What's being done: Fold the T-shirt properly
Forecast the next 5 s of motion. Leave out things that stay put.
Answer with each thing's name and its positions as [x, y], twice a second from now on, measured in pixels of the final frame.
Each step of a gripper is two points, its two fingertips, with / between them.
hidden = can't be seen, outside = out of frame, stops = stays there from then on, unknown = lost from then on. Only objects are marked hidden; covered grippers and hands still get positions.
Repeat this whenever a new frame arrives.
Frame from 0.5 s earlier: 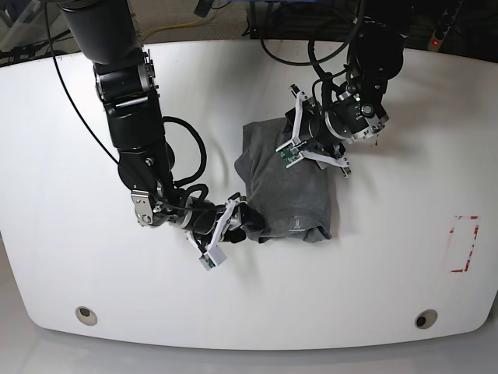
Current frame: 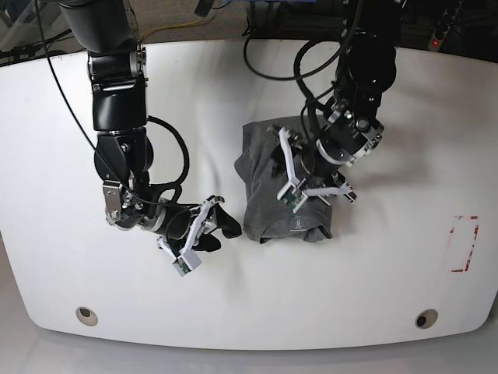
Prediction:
grey folded T-shirt: [286, 181] [291, 186] [295, 191] [360, 191] [438, 166] [474, 152] [478, 149] stops
robot's left gripper: [293, 198]/[275, 182] [308, 221]/[272, 216] [309, 206]/[277, 200] [389, 206]/[358, 197] [466, 186]/[439, 174] outside/[484, 163] outside/[475, 190] [434, 214]/[400, 206] [392, 146]/[357, 137] [380, 55]/[344, 46] outside
robot's right gripper: [239, 236]/[222, 246] [207, 232]/[190, 241] [196, 229]/[178, 236] [196, 230]/[178, 237] [196, 227]/[178, 234] [199, 218]/[181, 226] [192, 212]/[173, 222] [176, 212]/[160, 220] [141, 151]/[125, 156] [146, 75]/[129, 80] outside

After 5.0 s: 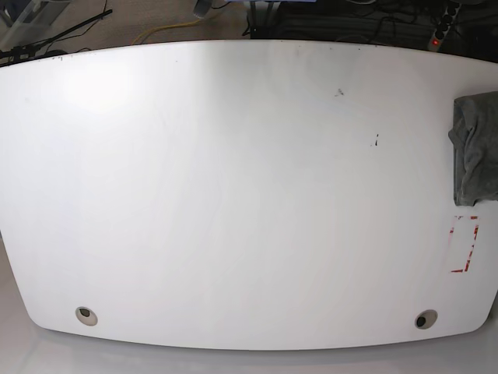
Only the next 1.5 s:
robot's left gripper: outside outside outside [357, 4]/[331, 4]
robot's right gripper: outside outside [180, 2]/[167, 1] [176, 16]/[162, 16]

